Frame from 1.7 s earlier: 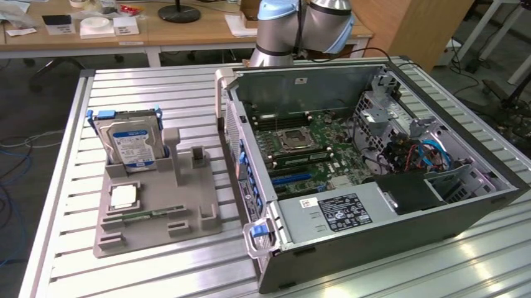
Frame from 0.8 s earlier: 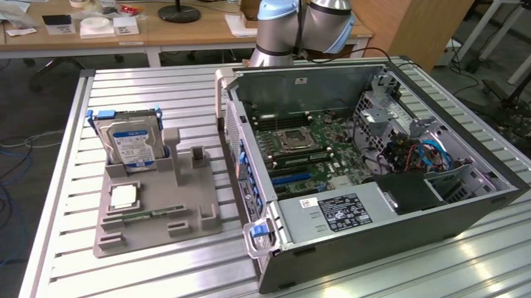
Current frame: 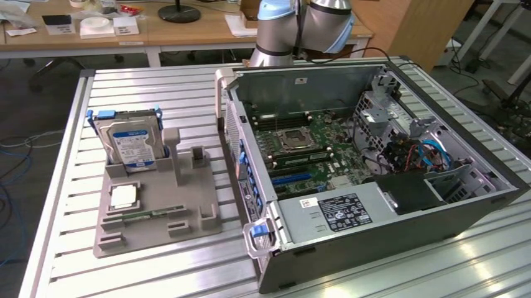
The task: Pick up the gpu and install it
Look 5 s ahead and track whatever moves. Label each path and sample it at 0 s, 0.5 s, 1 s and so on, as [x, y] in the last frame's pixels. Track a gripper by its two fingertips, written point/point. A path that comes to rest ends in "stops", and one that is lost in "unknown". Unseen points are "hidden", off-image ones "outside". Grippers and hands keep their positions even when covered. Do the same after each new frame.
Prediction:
graphics card: [332, 0] [338, 1] [344, 2] [348, 4] [348, 7] [348, 11] [348, 15] [347, 19] [346, 22] [345, 24] [344, 30]
gripper: outside outside outside outside outside outside/[370, 5] [362, 6]/[368, 12] [360, 13]/[365, 18] [358, 18]/[364, 24] [358, 18]/[364, 24] [356, 24]/[362, 30]

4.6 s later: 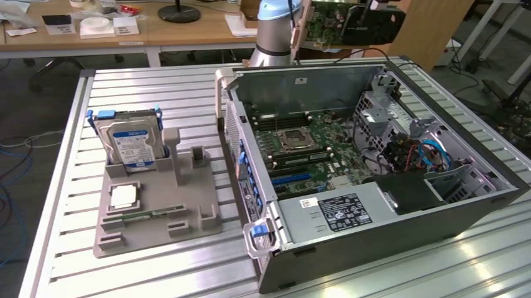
graphics card: [345, 25] [343, 31] [342, 37] [340, 43] [338, 49] [336, 54] [335, 60] [334, 65] [332, 69] [331, 74] [330, 79]
gripper: [358, 19]/[364, 25] [356, 25]/[361, 31] [354, 31]/[359, 37] [352, 37]/[357, 43] [350, 43]/[355, 49] [348, 48]/[353, 54] [346, 53]/[351, 60] [345, 59]/[349, 65] [343, 64]/[347, 70] [341, 69]/[346, 75] [340, 73]/[344, 80]

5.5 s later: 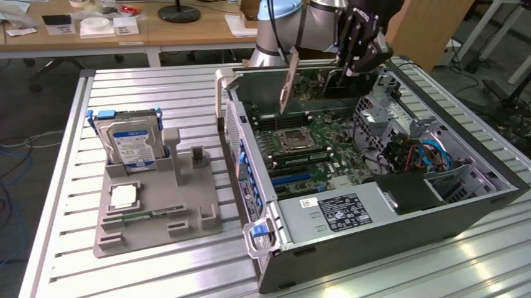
graphics card: [329, 84] [327, 88] [326, 92] [326, 97] [326, 102] [326, 107] [326, 112] [327, 117] [327, 121] [326, 123] [325, 127]
gripper: [338, 78]/[342, 84] [336, 83]/[341, 89] [335, 86]/[339, 93] [336, 90]/[340, 97] [336, 96]/[341, 102] [336, 101]/[340, 108] [338, 110]/[342, 117] [338, 115]/[342, 122] [338, 116]/[342, 122] [337, 118]/[341, 125] [335, 122]/[339, 129]

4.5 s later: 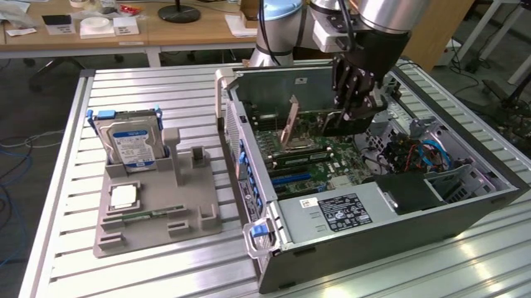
graphics card: [326, 123] [325, 127] [323, 131] [321, 135] [320, 137] [319, 139] [318, 141] [317, 144] [315, 146] [313, 148] [311, 150]
gripper: [337, 118]/[341, 125] [335, 122]/[339, 129] [334, 126]/[337, 133] [332, 129]/[336, 136] [330, 133]/[334, 140] [329, 135]/[333, 142] [329, 136]/[332, 142] [327, 139]/[331, 146] [327, 140]/[330, 147] [323, 143]/[327, 150] [321, 145]/[324, 152]

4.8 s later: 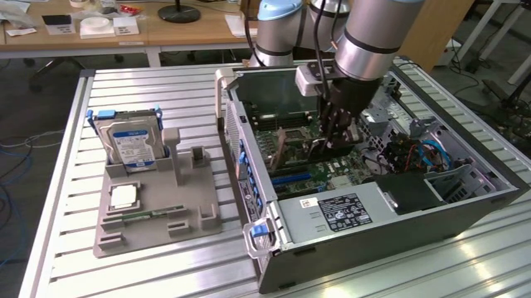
graphics card: [312, 149] [310, 152] [308, 154] [307, 155] [305, 157] [304, 158] [303, 160] [302, 161] stops
gripper: [322, 144]/[325, 151] [320, 147]/[323, 154] [319, 149]/[322, 156] [316, 150]/[319, 157] [315, 153]/[318, 160] [313, 153]/[316, 160] [312, 155]/[315, 162] [310, 156]/[313, 163] [309, 157]/[312, 164] stops

